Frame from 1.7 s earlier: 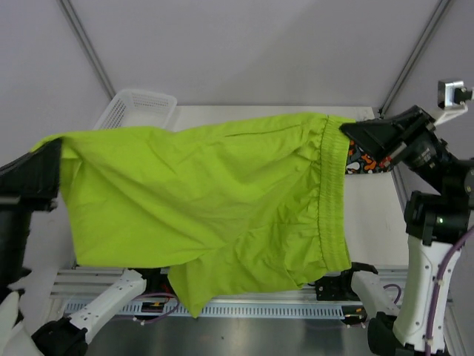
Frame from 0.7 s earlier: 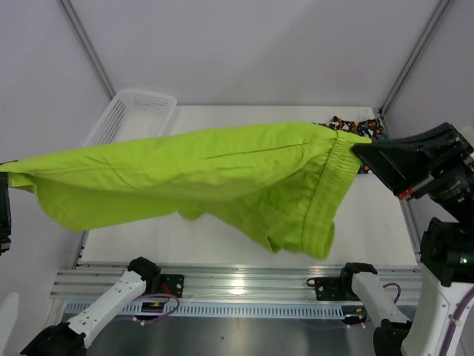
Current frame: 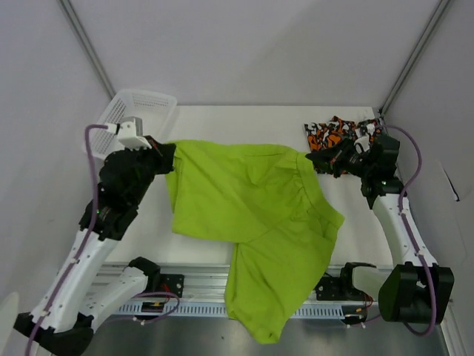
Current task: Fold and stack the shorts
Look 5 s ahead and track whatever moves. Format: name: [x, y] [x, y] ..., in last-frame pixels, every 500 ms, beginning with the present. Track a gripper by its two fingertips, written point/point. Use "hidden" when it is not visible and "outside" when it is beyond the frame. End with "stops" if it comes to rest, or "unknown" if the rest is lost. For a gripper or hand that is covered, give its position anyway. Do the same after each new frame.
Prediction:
lime green shorts: [256, 220] [259, 207] [258, 188] stops
robot's left gripper: [173, 144]/[173, 144] [181, 157]/[181, 157] [173, 153]/[173, 153] [164, 150]/[180, 137] [182, 155]/[201, 145] [198, 202]/[217, 197] [209, 235]/[226, 237] [212, 241]/[228, 246] [216, 240]/[231, 245] [219, 242]/[231, 248] [223, 245]/[233, 251]
robot's right gripper: [307, 155]/[307, 155] [298, 146]/[298, 146] [285, 118]/[285, 118] [280, 97]/[284, 110] [285, 109]/[295, 119] [262, 178]/[274, 179] [257, 232]/[268, 228] [263, 261]/[273, 254] [261, 263]/[270, 257] [270, 260]/[270, 260] [276, 264]/[276, 264]

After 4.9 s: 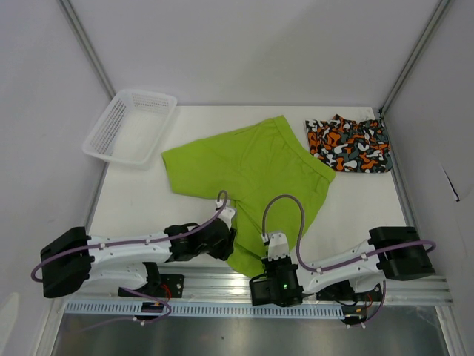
lime green shorts: [256, 185] [257, 185] [257, 185] [256, 186] [255, 186] [254, 186] [254, 187] [254, 187] [253, 186] [249, 185] [246, 185]
robot's left gripper: [223, 245]/[232, 250] [232, 243]/[241, 247] [230, 243]/[230, 243] [198, 235]/[217, 234] [212, 229]/[231, 235] [234, 236]/[251, 247] [239, 230]/[250, 236] [241, 231]/[241, 231] [223, 222]/[223, 222] [194, 211]/[194, 211] [197, 210]/[197, 210]
robot's right gripper: [275, 263]/[275, 263] [277, 264]/[277, 264] [280, 261]/[280, 261] [281, 263]/[281, 263] [279, 262]/[279, 262] [277, 259]/[277, 259] [274, 259]/[274, 259] [274, 259]/[274, 259] [267, 258]/[267, 258] [270, 265]/[270, 265] [247, 264]/[260, 260]

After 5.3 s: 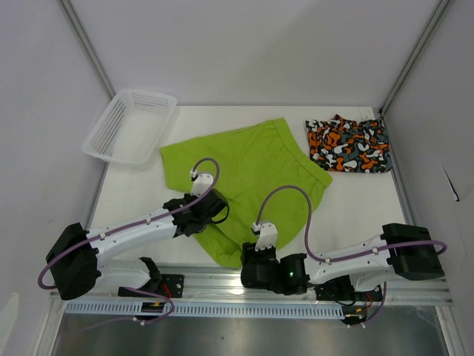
lime green shorts: [245, 185] [244, 185] [240, 186] [236, 187] stops
robot's left gripper: [198, 211]/[198, 211] [195, 211]/[195, 211] [188, 211]/[188, 211] [177, 205]/[177, 205] [154, 199]/[173, 190] [149, 201]/[171, 188] [167, 207]/[188, 196] [172, 211]/[192, 199] [173, 205]/[179, 201] [165, 199]/[165, 199] [157, 196]/[168, 187]
robot's right gripper: [242, 257]/[255, 253] [235, 255]/[235, 255] [232, 264]/[232, 264] [230, 268]/[230, 268] [230, 266]/[230, 266] [263, 218]/[276, 220] [316, 198]/[330, 209] [308, 195]/[319, 206] [309, 196]/[309, 196] [314, 196]/[314, 196] [316, 198]/[316, 198]

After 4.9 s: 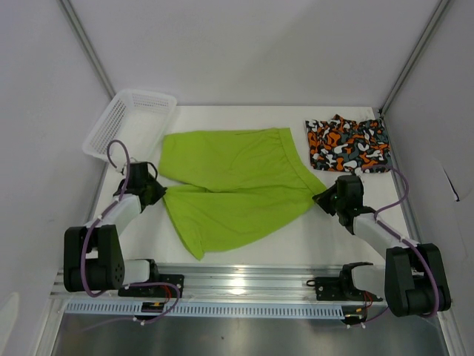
robot's left gripper: [163, 192]/[163, 192] [156, 200]/[172, 186] [179, 219]/[195, 208] [184, 242]/[202, 235] [187, 250]/[203, 243] [188, 256]/[197, 251] [191, 254]/[198, 251] [188, 255]/[189, 255] [183, 257]/[193, 254] [198, 262]/[211, 259] [199, 262]/[210, 260]

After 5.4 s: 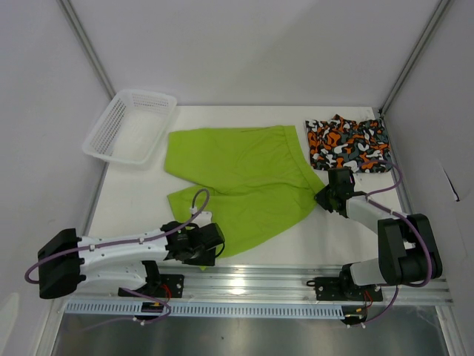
lime green shorts: [237, 188] [236, 188] [236, 187] [235, 186] [236, 188] [237, 188] [237, 188] [237, 188] [237, 188] [238, 189] [246, 195]
robot's left gripper: [197, 260]/[212, 261] [198, 262]/[207, 264] [198, 258]/[198, 258] [190, 266]/[190, 266] [189, 267]/[194, 270] [186, 272]/[197, 277] [184, 270]/[197, 278] [194, 265]/[209, 274] [192, 263]/[203, 269] [195, 263]/[195, 263] [218, 287]/[218, 287]
robot's right gripper: [317, 199]/[317, 199] [316, 198]/[316, 198] [315, 198]/[315, 198] [315, 199]/[315, 199] [315, 197]/[324, 205] [320, 200]/[330, 210] [318, 199]/[324, 205] [319, 200]/[322, 203] [320, 200]/[320, 200] [321, 201]/[321, 201] [330, 211]/[330, 211]

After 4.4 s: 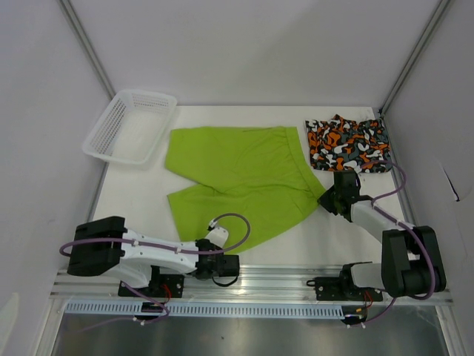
lime green shorts: [237, 188] [245, 195] [250, 195] [245, 181] [237, 175] [236, 165] [233, 154] [231, 151] [231, 151] [229, 152] [223, 176]
robot's left gripper: [195, 263]/[195, 263] [216, 284]/[216, 284] [200, 255]/[200, 255] [177, 209]/[177, 209] [167, 174]/[167, 174] [167, 154]/[167, 154] [168, 146]/[168, 146] [157, 143]/[178, 137] [179, 144]/[200, 140] [178, 150]/[200, 145] [183, 160]/[204, 156]
robot's right gripper: [320, 201]/[320, 201] [328, 209]/[328, 209] [336, 202]/[336, 202] [331, 172]/[331, 172] [318, 153]/[318, 153] [312, 135]/[312, 135] [296, 119]/[296, 119] [284, 100]/[293, 117] [290, 99]/[307, 108] [281, 137]/[298, 141] [285, 179]/[293, 180]

